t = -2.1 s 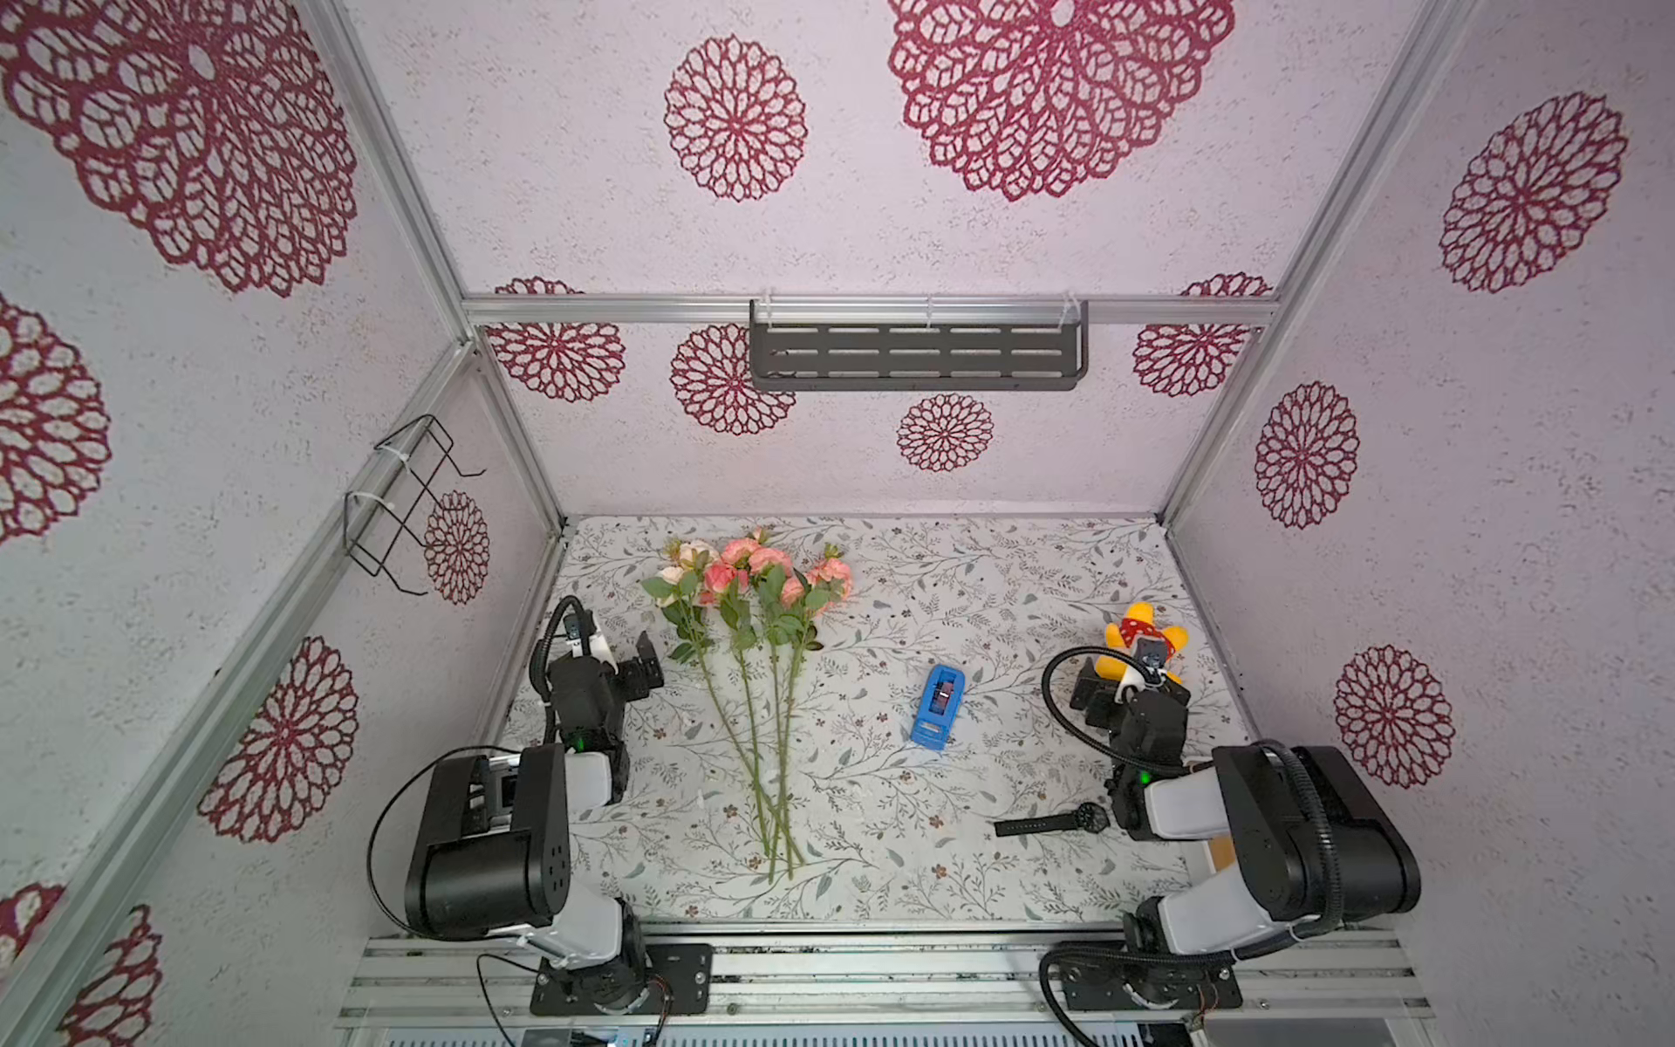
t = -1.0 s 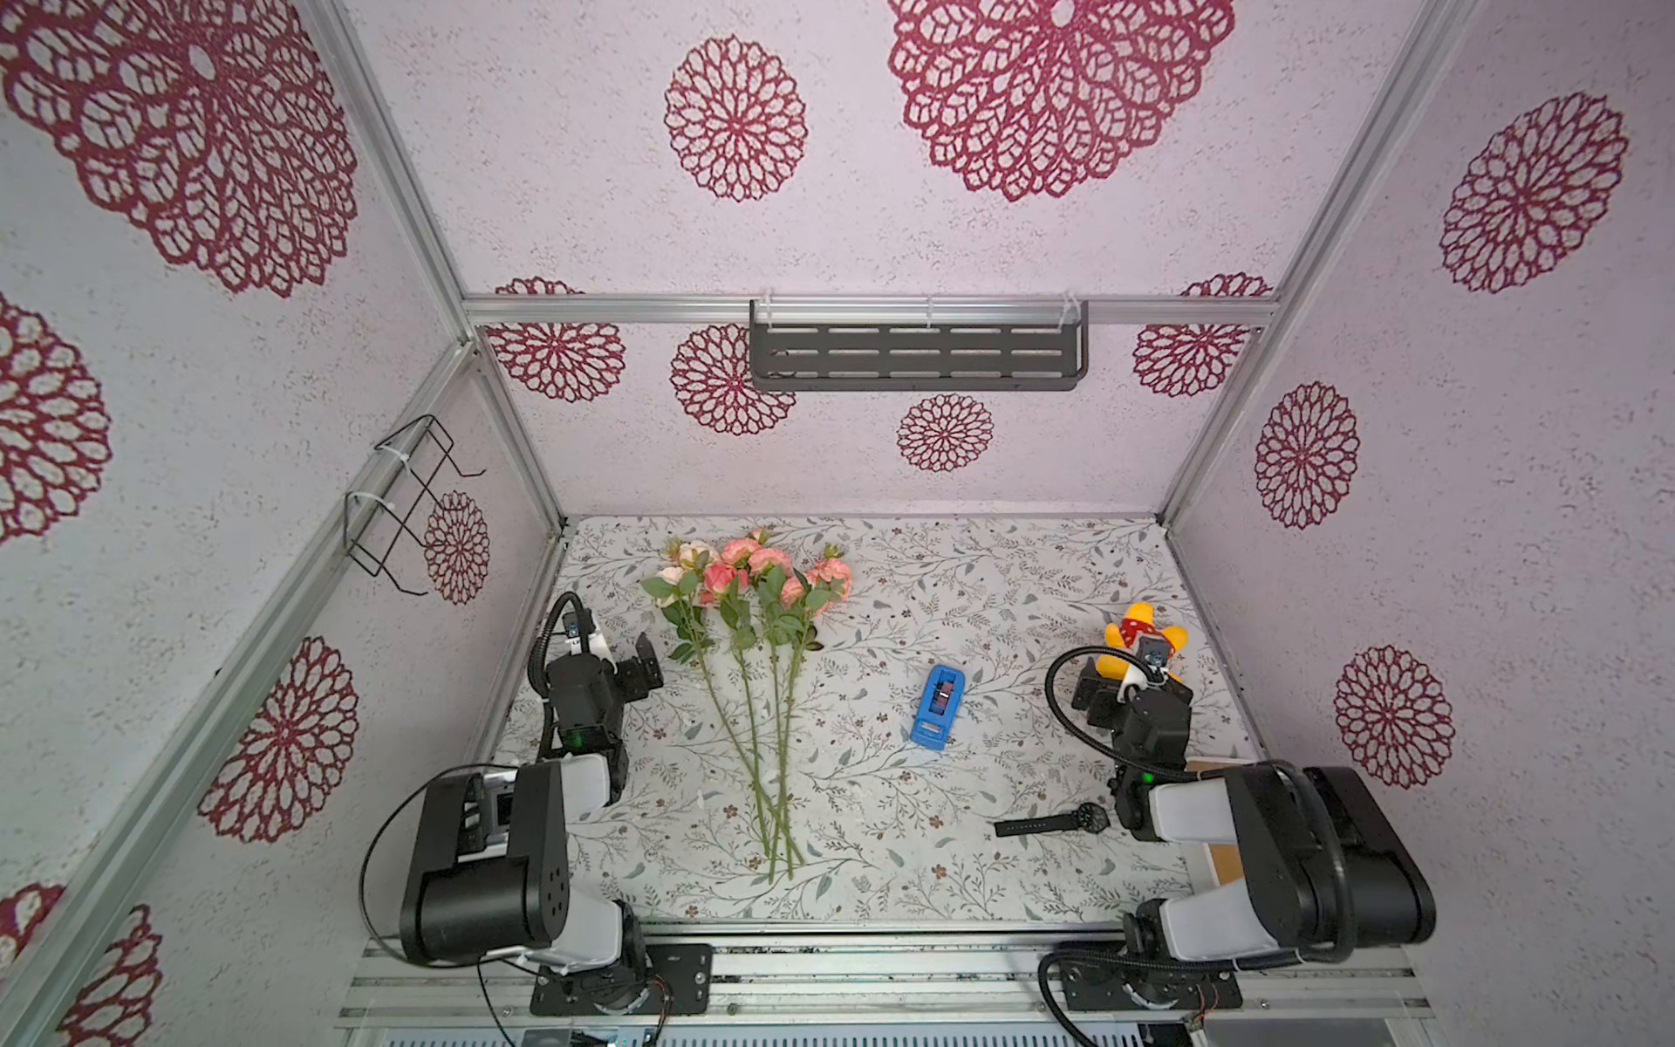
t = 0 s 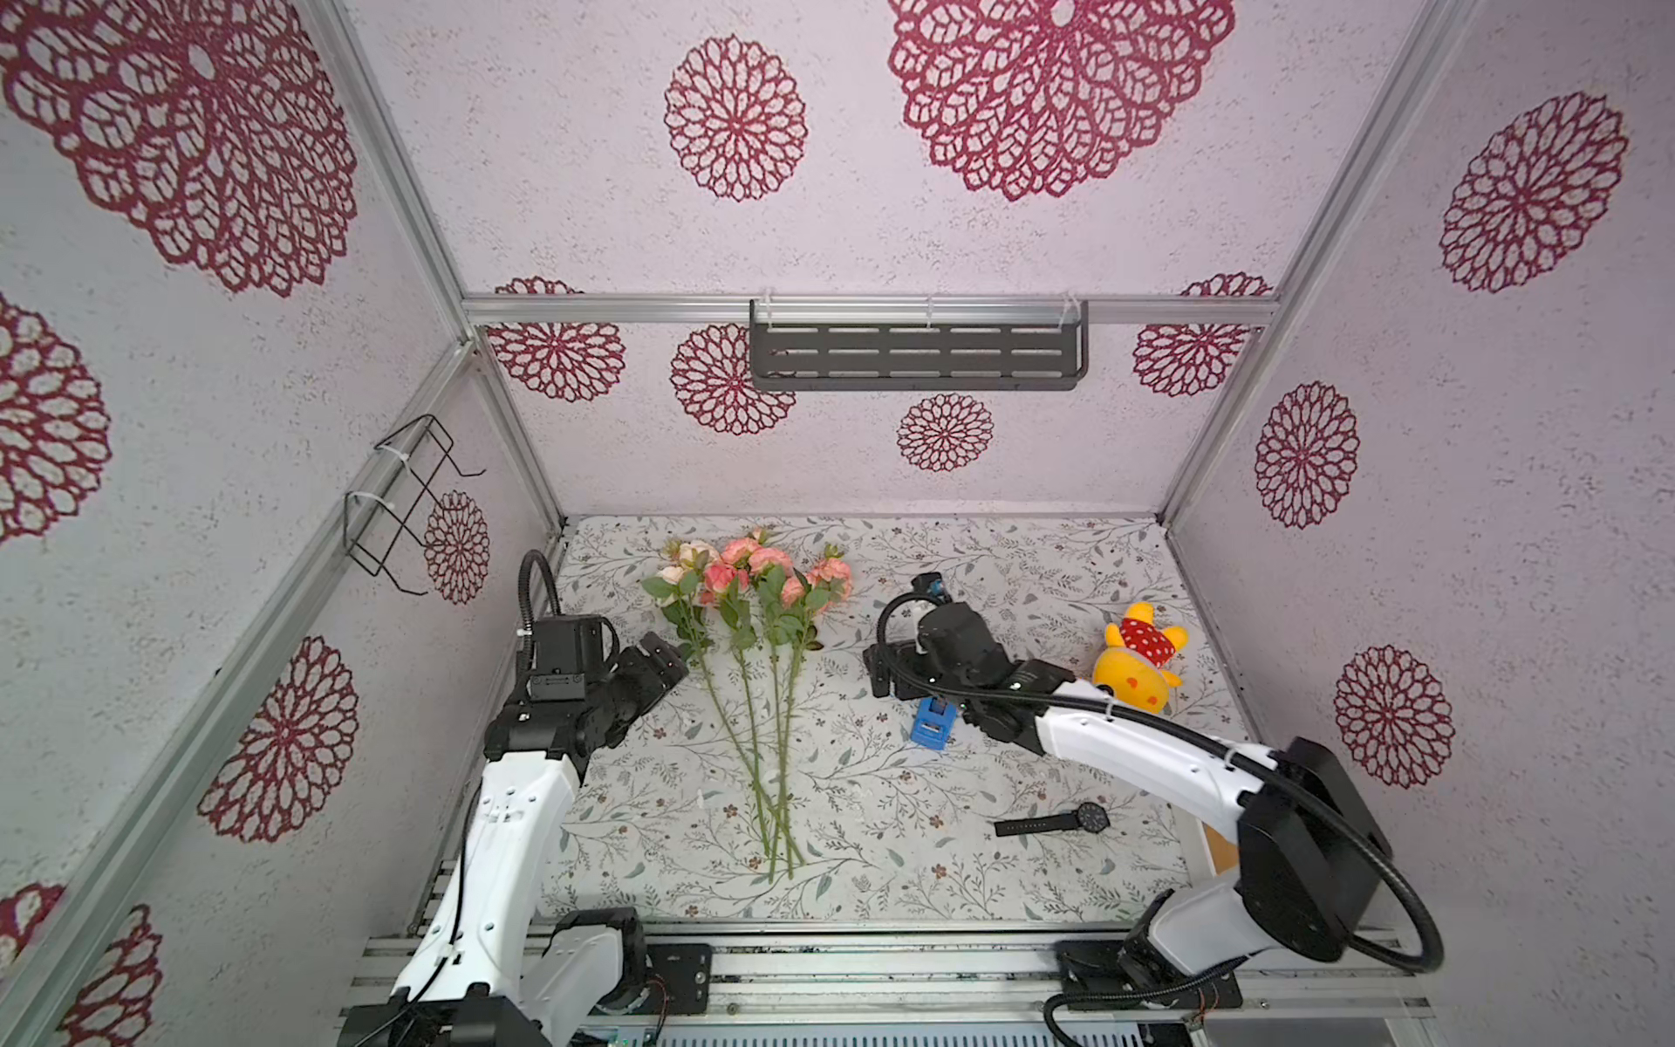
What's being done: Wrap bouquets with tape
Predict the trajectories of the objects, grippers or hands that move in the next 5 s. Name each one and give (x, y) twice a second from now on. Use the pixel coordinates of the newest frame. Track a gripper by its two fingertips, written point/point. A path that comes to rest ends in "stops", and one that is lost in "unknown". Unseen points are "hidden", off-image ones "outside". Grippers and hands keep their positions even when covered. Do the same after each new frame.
pink rose bouquet: (751, 654) (751, 654) (751, 654) (756, 654) (769, 647) (796, 681) (799, 708) (786, 718) (772, 720) stops
robot's left gripper: (639, 703)/(684, 656) (699, 723)/(720, 702) (727, 712)/(744, 696) (746, 705)/(763, 688) (697, 677)/(718, 651) (713, 691)/(733, 666) (722, 690)/(741, 665) (722, 686)/(740, 660) (742, 653)/(781, 609) (875, 642)/(911, 625) (912, 663)/(933, 655)
robot's right gripper: (864, 657)/(926, 648) (780, 696)/(837, 683) (748, 714)/(805, 695) (753, 734)/(809, 708) (788, 708)/(805, 700) (860, 757)/(864, 753) (848, 769)/(851, 764) (841, 781)/(853, 759) (846, 727)/(893, 683) (962, 728)/(1008, 730) (954, 714)/(981, 721)

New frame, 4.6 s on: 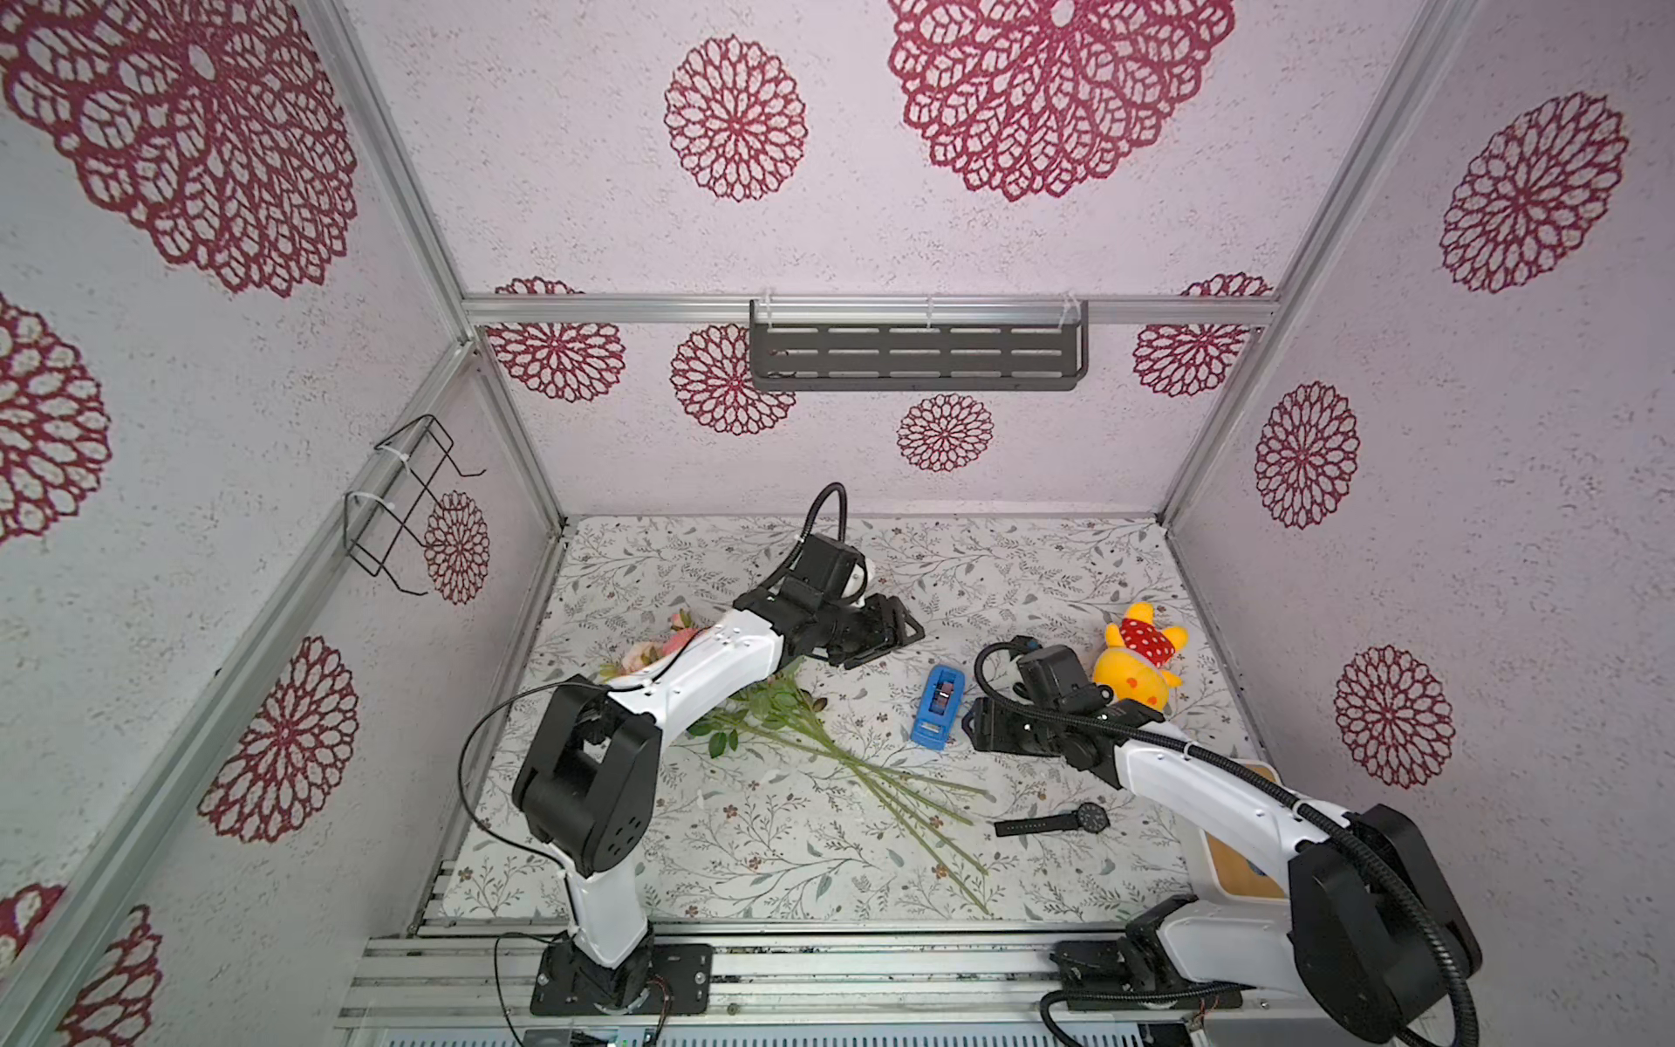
blue tape dispenser: (937, 704) (937, 704) (937, 704) (937, 704) (937, 704) (937, 704) (936, 704) (927, 703) (903, 695) (885, 690) (877, 687)
robot's left gripper: (891, 647)/(922, 633) (915, 667)/(935, 660) (922, 695)/(937, 689) (924, 705)/(938, 700) (929, 714)/(941, 710) (935, 714)/(945, 710) (940, 718)/(942, 717) (930, 708)/(931, 707) (903, 700)/(904, 700) (882, 709)/(882, 709) (854, 741)/(855, 741)
robot's right gripper: (963, 725)/(1004, 729) (952, 714)/(974, 721) (949, 716)/(962, 722) (946, 720)/(957, 725) (947, 725)/(957, 730) (947, 727)/(957, 732) (946, 727)/(956, 733) (929, 723)/(939, 728) (902, 716)/(911, 720) (892, 711)/(901, 714) (883, 708)/(893, 709)

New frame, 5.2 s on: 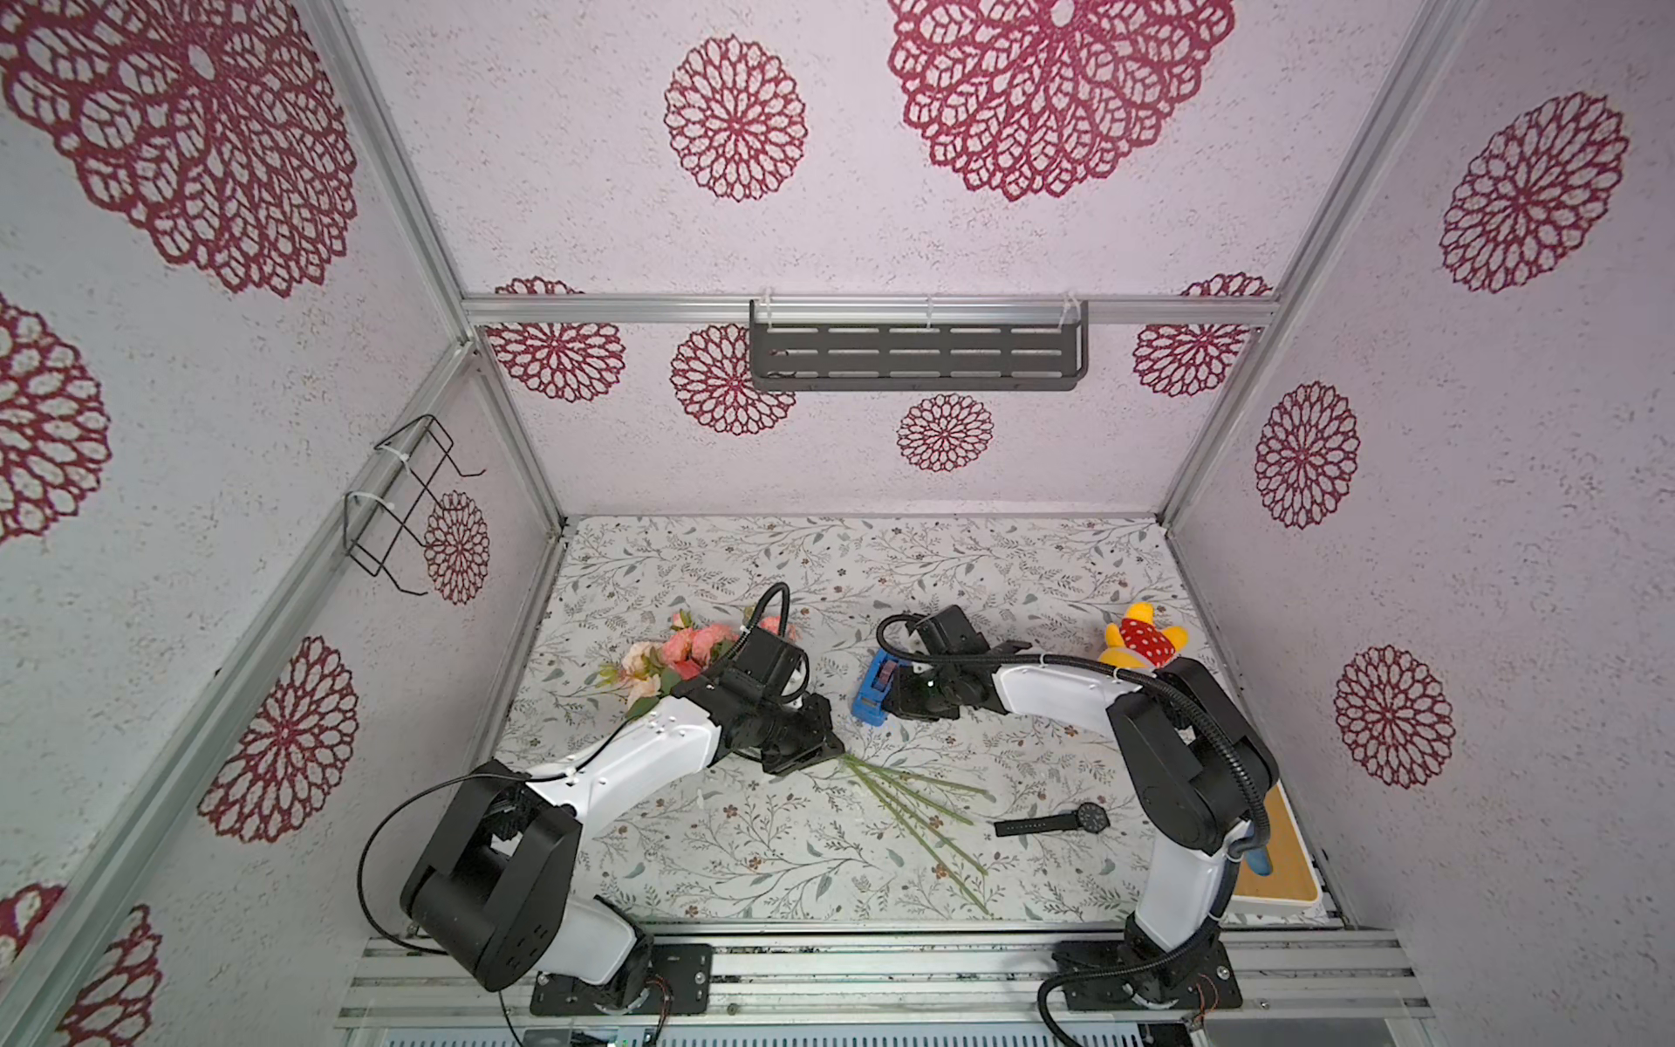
robot's left gripper: (842, 752)/(843, 751) (834, 771)/(835, 771) (830, 772)/(830, 772) (830, 771)/(831, 771) (818, 778)/(837, 772) (798, 778)/(842, 763) (784, 765)/(835, 728) (783, 771)/(820, 725) stops
robot's right gripper: (883, 708)/(893, 709) (883, 708)/(893, 709) (883, 708)/(893, 709) (882, 707)/(892, 709) (885, 717)/(897, 718) (897, 741)/(919, 741) (889, 715)/(948, 696) (841, 739)/(884, 721) (828, 750)/(868, 729) (835, 769)/(873, 746) (832, 765)/(868, 742)

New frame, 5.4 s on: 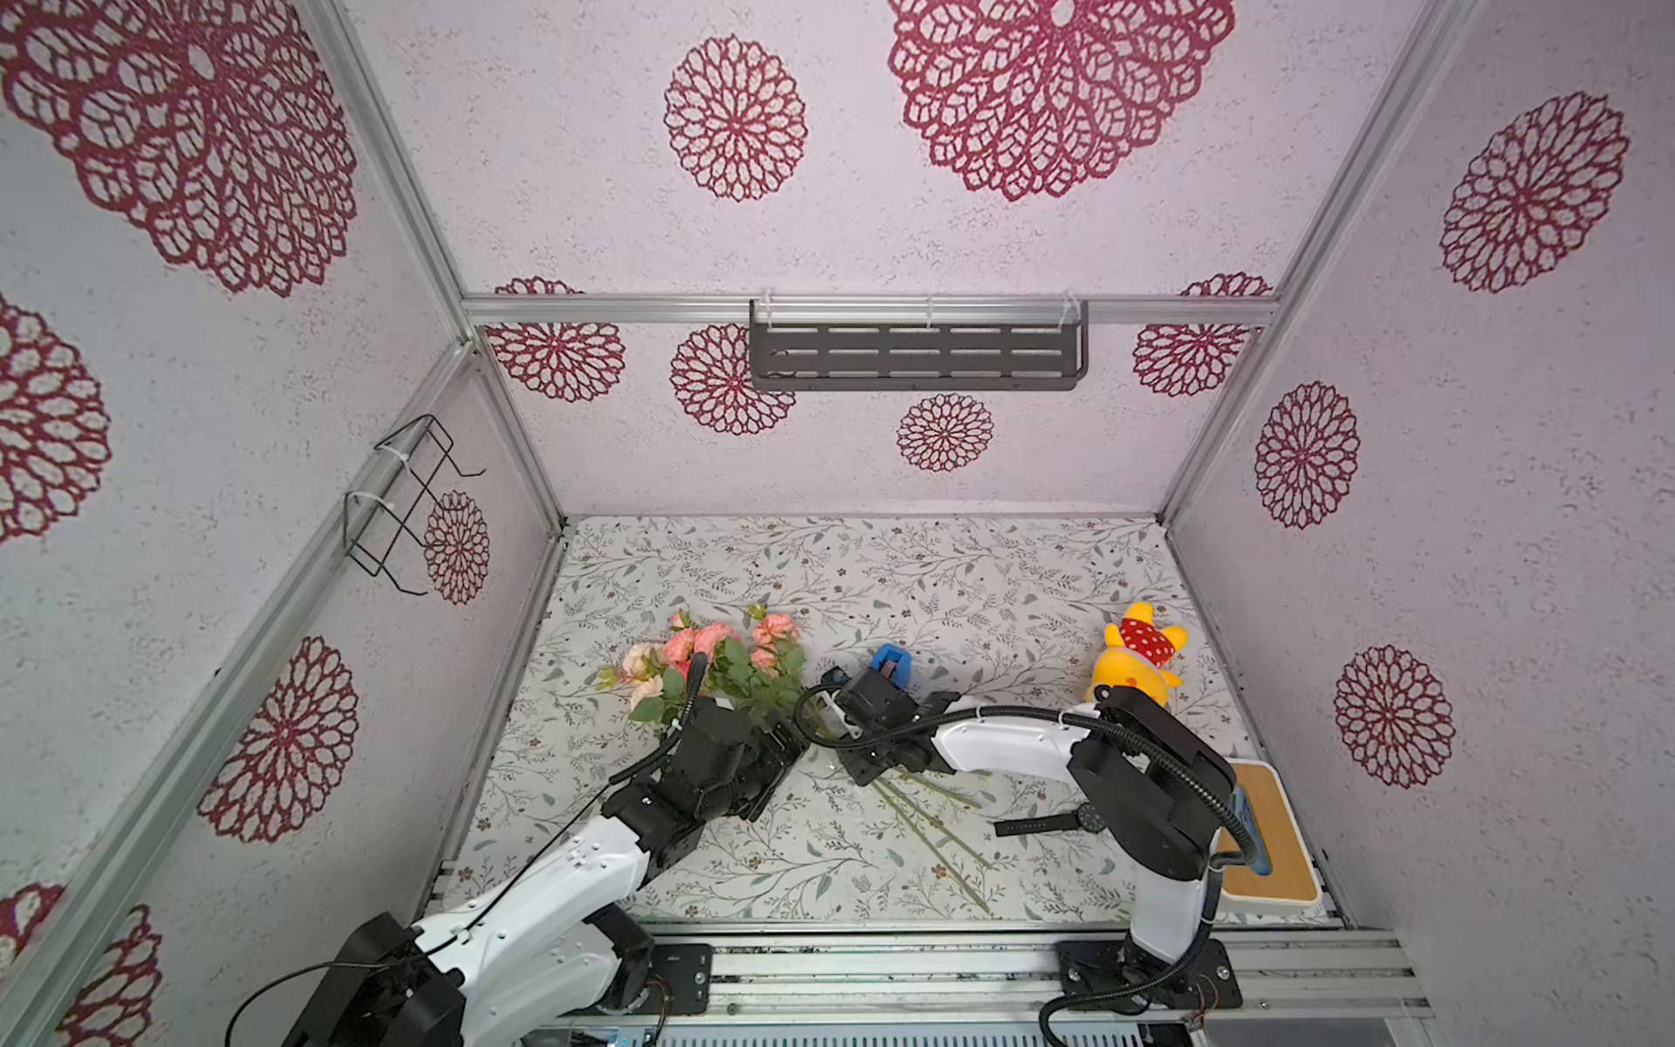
pink rose bouquet: (769, 717) (786, 704) (796, 700) (798, 700) (798, 699) (798, 700) (798, 702) (796, 704) (801, 695) (806, 685) (806, 681)
robot's left gripper: (780, 774)/(813, 726) (783, 780)/(810, 729) (810, 752)/(824, 707) (829, 741)/(843, 703) (822, 744)/(837, 705) (839, 748)/(852, 715) (851, 738)/(855, 728) (852, 732)/(854, 726) (857, 720)/(859, 717) stops
robot's right gripper: (841, 760)/(864, 744) (847, 753)/(851, 750) (850, 760)/(854, 758) (852, 756)/(855, 753) (854, 753)/(858, 750) (848, 754)/(852, 752) (851, 761)/(854, 758) (852, 762)/(866, 753) (876, 781)/(879, 780) (883, 762)/(886, 760) (872, 763)/(875, 760)

